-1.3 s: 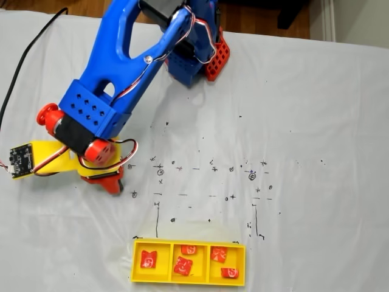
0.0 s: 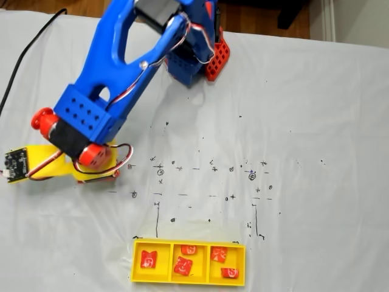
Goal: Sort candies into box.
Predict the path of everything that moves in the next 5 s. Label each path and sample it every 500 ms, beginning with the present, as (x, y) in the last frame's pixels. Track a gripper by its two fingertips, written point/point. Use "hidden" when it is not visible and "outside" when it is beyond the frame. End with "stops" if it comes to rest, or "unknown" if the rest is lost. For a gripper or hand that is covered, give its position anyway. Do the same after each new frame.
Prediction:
gripper: (103, 195)/(118, 191) (139, 239)/(156, 238) (154, 270)/(170, 271) (155, 282)/(172, 283) (156, 278)/(203, 281) (157, 277)/(167, 277) (163, 239)/(163, 239) (217, 163)/(217, 163) (219, 154)/(219, 154) (215, 153)/(215, 153) (215, 153)/(215, 153)

